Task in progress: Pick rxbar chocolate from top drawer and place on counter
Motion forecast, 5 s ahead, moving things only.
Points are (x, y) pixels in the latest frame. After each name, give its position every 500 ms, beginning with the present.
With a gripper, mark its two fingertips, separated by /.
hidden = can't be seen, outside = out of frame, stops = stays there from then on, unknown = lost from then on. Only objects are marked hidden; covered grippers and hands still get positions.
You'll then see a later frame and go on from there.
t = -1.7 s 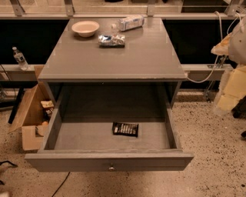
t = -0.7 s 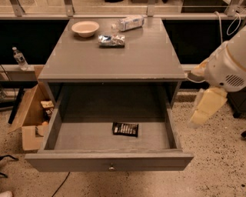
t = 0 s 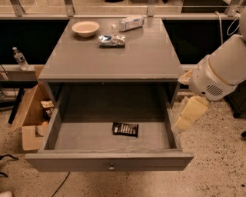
robot gripper with yellow fingers: (176, 131)/(179, 81) (162, 134)/(166, 90) (147, 138)/(155, 98) (135, 136)/(146, 103) (129, 137)/(141, 106) (127, 138)/(138, 109) (124, 140)/(134, 112) (120, 142)/(131, 115) (120, 144)/(130, 117) (121, 144)/(131, 119) (122, 139)/(129, 122)

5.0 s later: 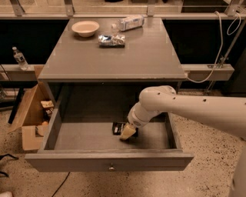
black rxbar chocolate bar: (125, 129) (128, 128) (134, 123) (148, 114) (161, 102) (169, 93) (169, 81) (168, 62) (167, 55) (159, 50) (153, 46)
robot gripper with yellow fingers: (122, 139)/(129, 122) (125, 133)/(129, 121) (130, 127)/(133, 117) (143, 117)/(147, 106) (156, 106)/(160, 94) (163, 97)/(167, 85) (163, 85)/(168, 73) (163, 67)/(168, 55) (161, 60)/(167, 48) (152, 53)/(158, 44) (146, 48)/(152, 41)

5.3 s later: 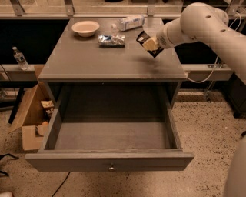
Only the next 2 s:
black rxbar chocolate bar: (150, 44) (146, 43) (145, 44) (144, 48) (144, 51)
robot gripper with yellow fingers: (143, 46)/(150, 39) (140, 44)/(146, 38) (136, 45)/(145, 36) (133, 47)/(146, 34) (130, 48)/(146, 32)

